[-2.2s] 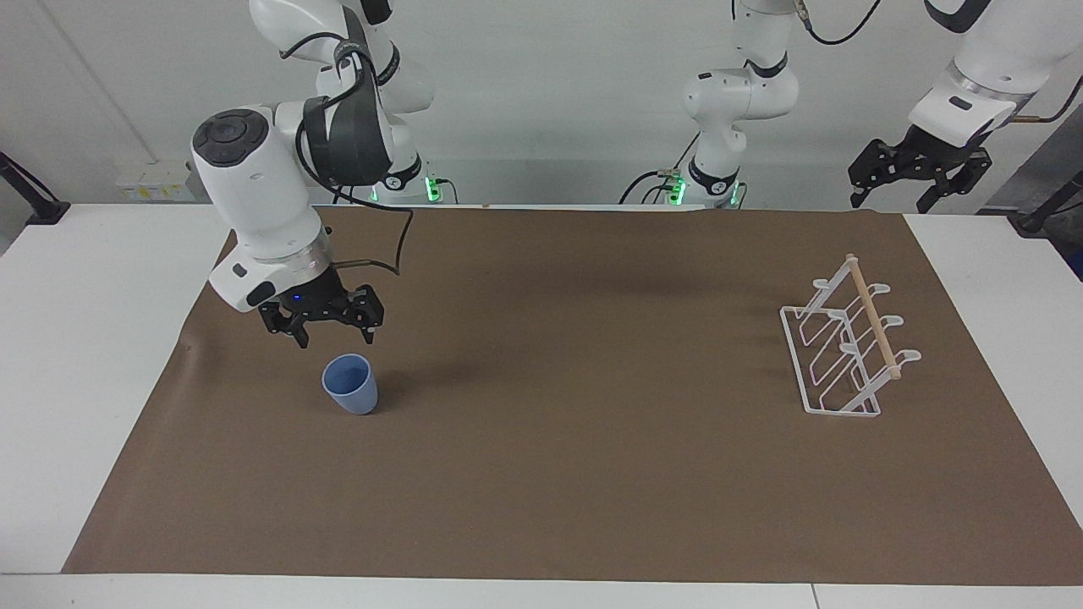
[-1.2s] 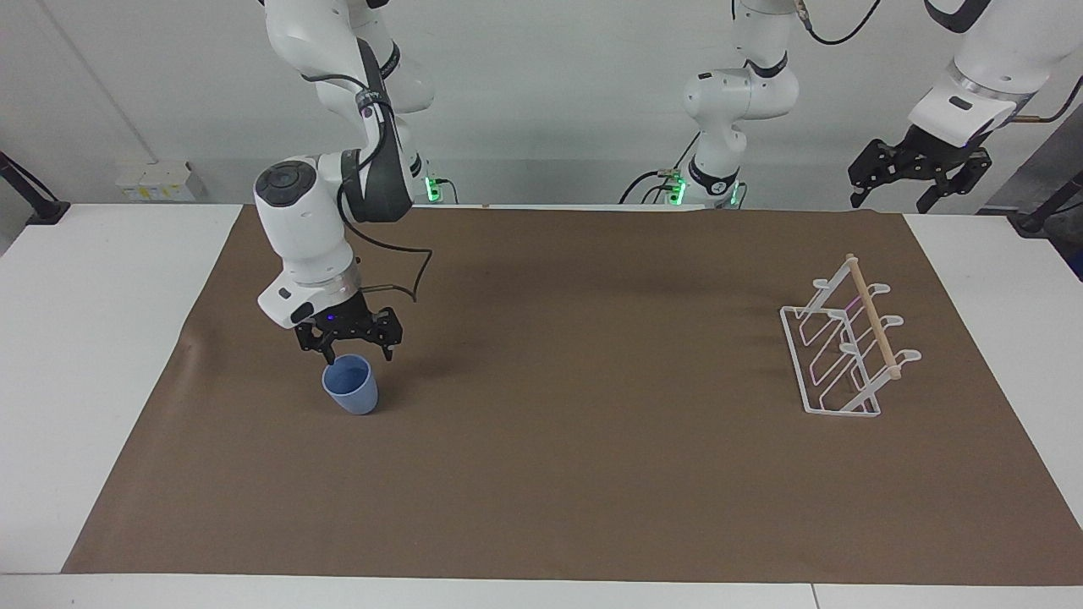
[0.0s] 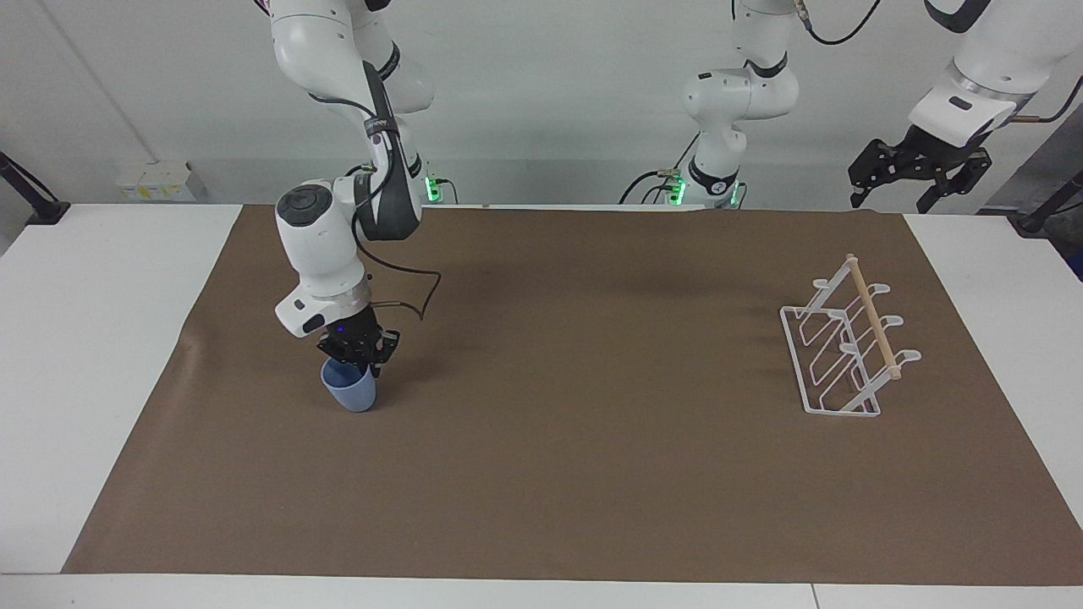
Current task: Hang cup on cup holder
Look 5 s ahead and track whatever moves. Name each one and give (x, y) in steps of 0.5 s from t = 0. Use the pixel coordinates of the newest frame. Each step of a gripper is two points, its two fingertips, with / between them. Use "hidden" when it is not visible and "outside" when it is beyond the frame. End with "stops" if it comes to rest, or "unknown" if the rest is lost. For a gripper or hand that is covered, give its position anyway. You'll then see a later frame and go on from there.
blue cup: (350, 382) (332, 367) (395, 326) (481, 288) (591, 241) (640, 232) (672, 232) (682, 240) stops
robot's left gripper: (859, 201)/(921, 206) (859, 201)/(921, 206) (862, 201)/(925, 206) (862, 201)/(927, 220) (832, 197)/(884, 236) (789, 187)/(824, 233) (745, 185)/(765, 228) (722, 192)/(742, 232) (706, 216)/(723, 259) (700, 219)/(717, 262) (688, 227)/(704, 269)
robot's right gripper: (367, 374)/(376, 374) (354, 360)/(357, 360) (411, 314)/(414, 313) (488, 275)/(490, 274) (594, 237)/(595, 237) (656, 229)/(657, 230) (655, 242)/(655, 244) (664, 249)/(664, 251) stops

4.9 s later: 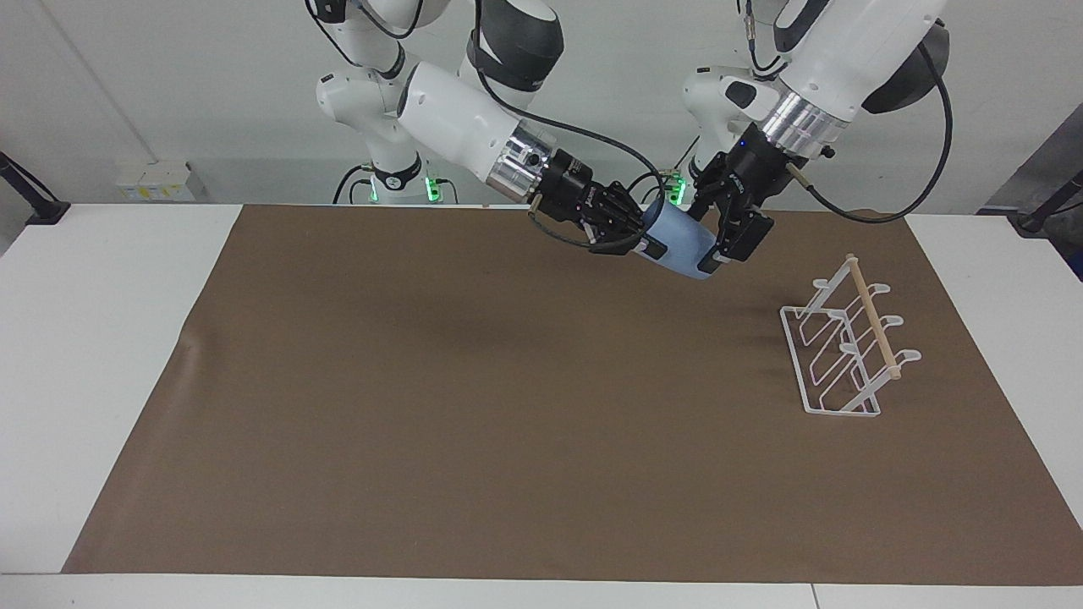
blue cup: (679, 242) (675, 244) (675, 244) (674, 245) (678, 247) (694, 252) (742, 263) (834, 274) (897, 283) (911, 313) (900, 334)
robot's left gripper: (689, 226)/(705, 267) (682, 235)/(693, 270) (681, 236)/(693, 270) (680, 238)/(691, 271) (685, 239)/(697, 273) (699, 243)/(712, 276) (752, 256)/(767, 289) (846, 254)/(870, 286) (911, 259)/(940, 290) (926, 286)/(944, 321) (916, 311)/(925, 344)
robot's right gripper: (663, 250)/(663, 252) (660, 253)/(659, 255) (659, 254)/(658, 256) (660, 246)/(658, 261) (659, 245)/(658, 261) (651, 246)/(656, 254) (601, 260)/(622, 256) (479, 280)/(504, 272) (335, 286)/(364, 281) (329, 285)/(361, 282) (326, 278)/(376, 274)

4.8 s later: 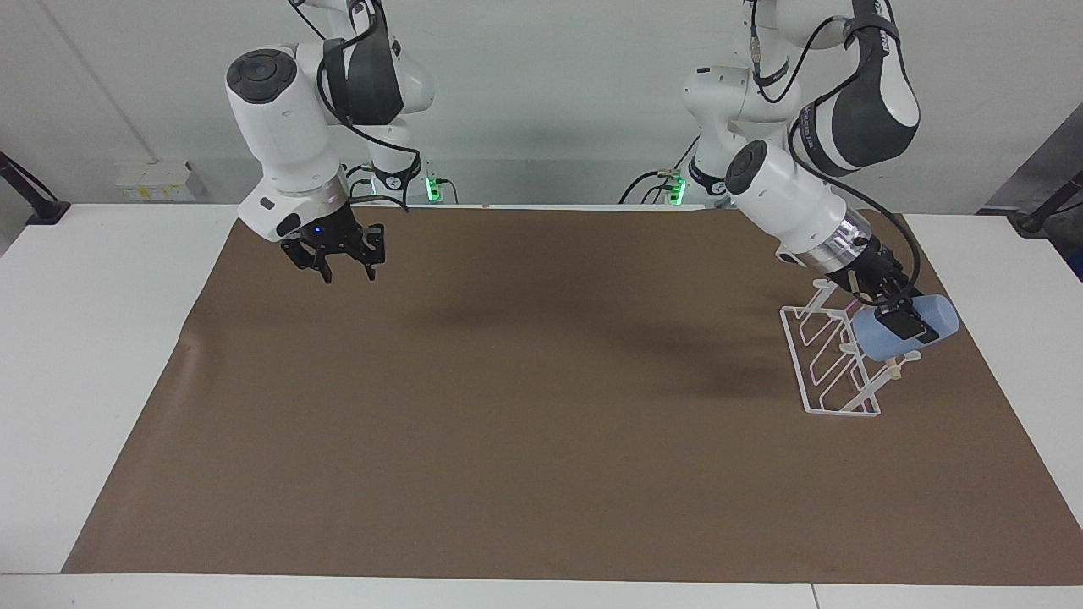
blue cup: (904, 328) (897, 340) (888, 335) (877, 338) (834, 362) stops
robot's left gripper: (921, 299)/(933, 334) (914, 315)/(922, 348) (905, 310)/(914, 342) (902, 310)/(911, 340) (899, 303)/(910, 341) (904, 297)/(920, 333) (892, 264)/(936, 293) (865, 232)/(927, 256) (852, 221)/(918, 233) (843, 213)/(903, 217) (852, 206)/(910, 211)
robot's right gripper: (331, 279)/(369, 277) (321, 277)/(378, 273) (319, 276)/(376, 272) (314, 276)/(371, 272) (301, 276)/(358, 274) (287, 276)/(344, 275) (290, 276)/(347, 275) (290, 276)/(346, 275) (275, 275)/(331, 276) stops

